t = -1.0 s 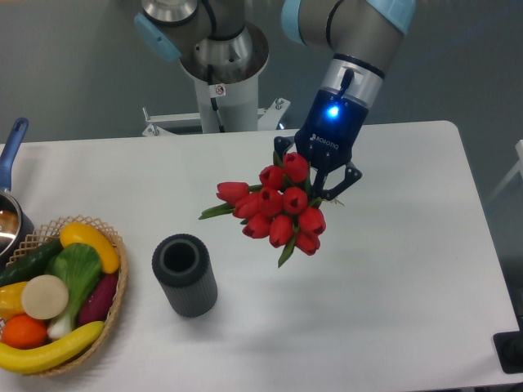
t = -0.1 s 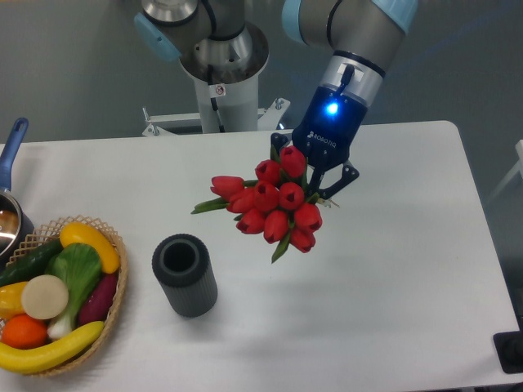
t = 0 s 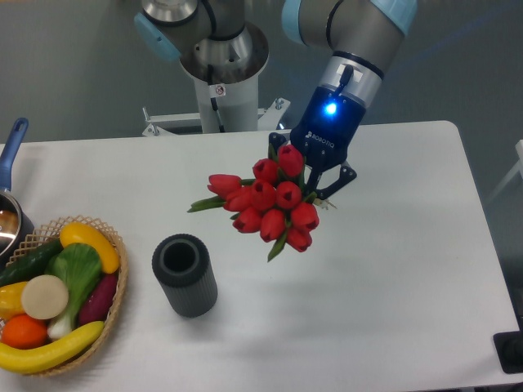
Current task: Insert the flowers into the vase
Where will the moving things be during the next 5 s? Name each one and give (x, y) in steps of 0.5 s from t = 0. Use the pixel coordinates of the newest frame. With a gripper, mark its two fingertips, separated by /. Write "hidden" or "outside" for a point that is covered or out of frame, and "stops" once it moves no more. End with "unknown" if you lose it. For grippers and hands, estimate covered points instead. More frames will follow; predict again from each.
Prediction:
red tulip bouquet: (270, 198) (206, 180) (146, 169) (113, 173) (118, 196) (135, 224) (147, 241) (152, 247) (158, 249) (169, 248) (176, 248)
gripper: (295, 217)/(277, 208) (235, 214)/(220, 202) (154, 204)/(142, 187) (120, 211)/(110, 194) (129, 227)/(119, 209) (143, 249)/(133, 231) (153, 259)/(143, 241) (156, 265)/(145, 247) (160, 270)/(147, 247) (177, 278)/(152, 235) (186, 280)/(158, 234)

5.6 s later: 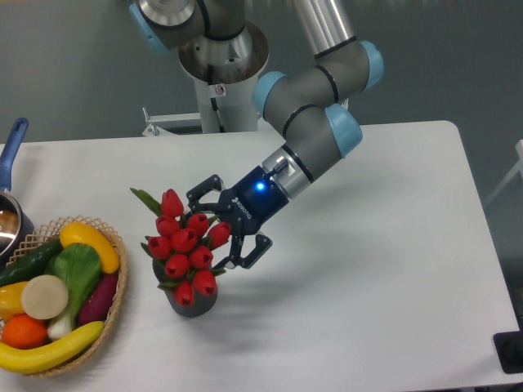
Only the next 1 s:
gripper: (213, 272)/(181, 229) (220, 260)/(186, 221) (237, 247)/(201, 213)

